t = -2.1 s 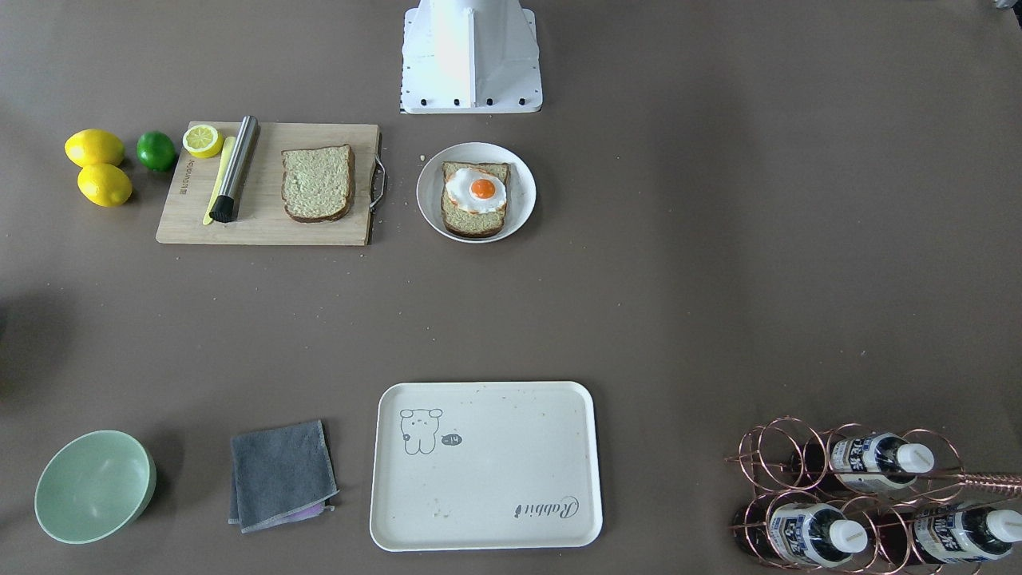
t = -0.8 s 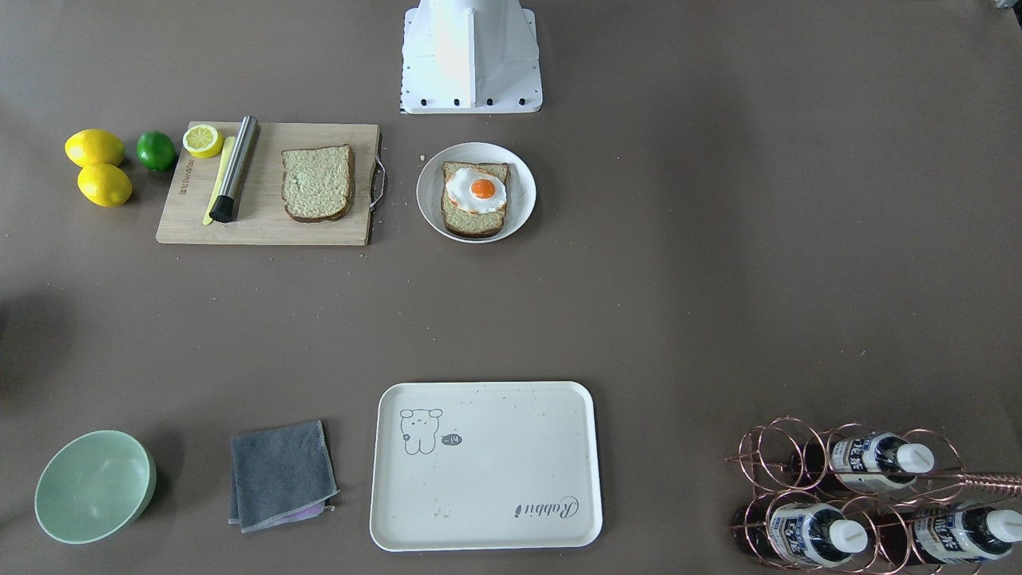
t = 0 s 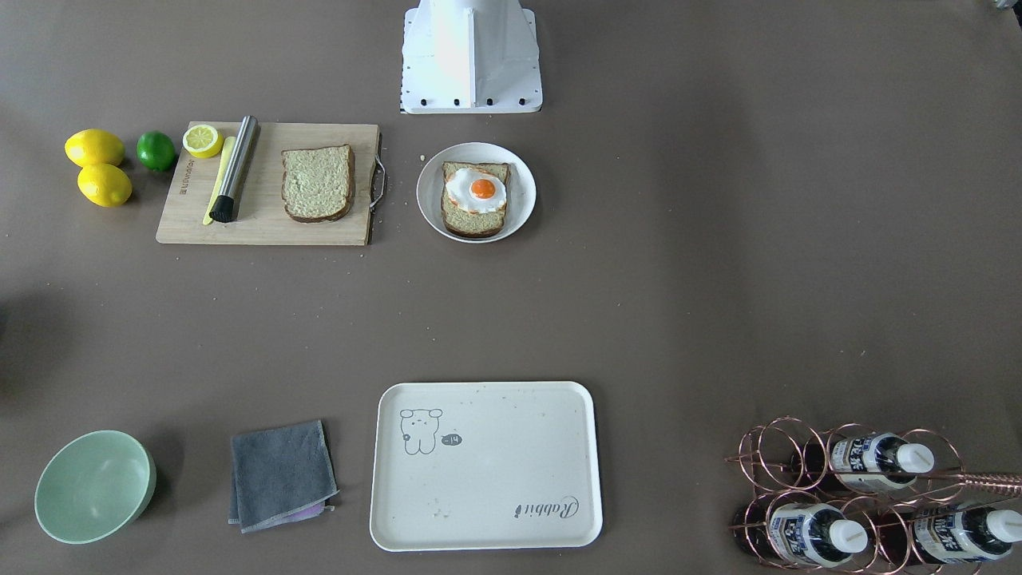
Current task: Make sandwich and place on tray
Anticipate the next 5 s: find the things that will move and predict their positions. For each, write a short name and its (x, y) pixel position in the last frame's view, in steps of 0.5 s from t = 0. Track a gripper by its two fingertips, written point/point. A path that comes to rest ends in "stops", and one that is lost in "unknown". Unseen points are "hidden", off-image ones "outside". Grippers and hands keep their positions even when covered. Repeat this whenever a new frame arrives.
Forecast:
plain bread slice: (318, 182) (318, 182) (318, 182) (318, 182) (318, 182) (318, 182) (318, 182) (321, 182) (323, 182) (337, 180) (383, 171)
robot's right gripper: outside outside outside outside outside (138, 172)/(92, 191) (265, 169)/(224, 186) (301, 178)/(263, 193) (309, 181)/(277, 193) (296, 188)/(292, 190) (321, 179)/(318, 181)

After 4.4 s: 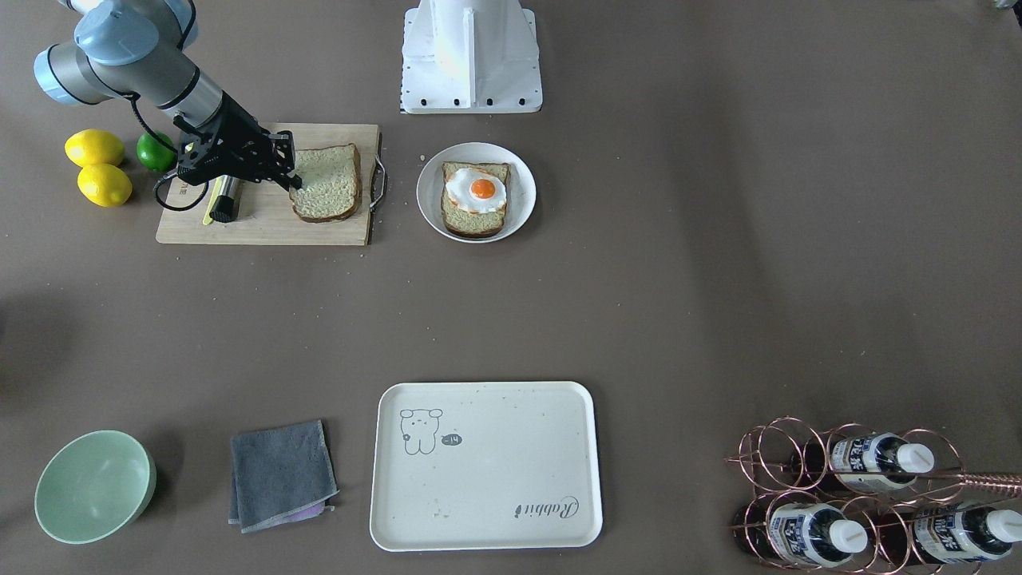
plain bread slice: (326, 182) (372, 173) (418, 164) (447, 168) (464, 183) stops
robot's left gripper: outside outside outside outside outside outside/(995, 165) (897, 203)/(850, 195) (764, 200)/(718, 192) (643, 197)/(596, 192) (566, 198)/(523, 193) (539, 191)/(517, 190)
robot's right gripper: (300, 186)/(290, 190) (308, 184)/(305, 185) (381, 163)/(378, 165) (436, 157)/(434, 158) (445, 165)/(436, 168) (438, 175)/(403, 186) (351, 211)/(311, 218) (173, 215)/(132, 226) (61, 200)/(21, 215) (51, 193)/(10, 209) (51, 192)/(11, 207)

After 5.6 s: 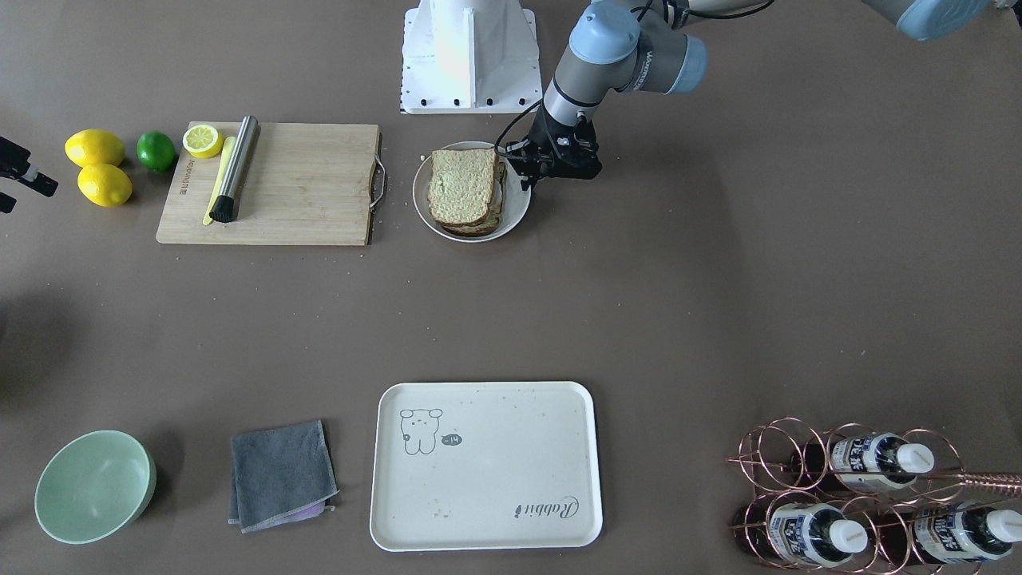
plain bread slice: (463, 185) (460, 238) (460, 302) (467, 412) (471, 458) (472, 474) stops
round white plate: (471, 192) (471, 241) (472, 301) (480, 409) (483, 452) (485, 465) stops
egg-topped bread slice: (470, 198) (470, 248) (472, 309) (479, 416) (482, 458) (484, 470) stops
robot's left gripper: (526, 189)/(524, 189) (522, 203)/(520, 203) (526, 276)/(524, 276) (527, 371)/(526, 372) (535, 415)/(533, 416) (570, 395)/(537, 416) (678, 352)/(635, 366) (836, 295)/(775, 289) (983, 243)/(915, 229) outside/(979, 204) outside
robot's right gripper: (52, 191)/(12, 207) (53, 191)/(12, 207) (54, 191)/(13, 207) (55, 192)/(14, 209) (58, 196)/(17, 213) (59, 197)/(18, 214) (31, 202)/outside (5, 210)/outside outside outside outside

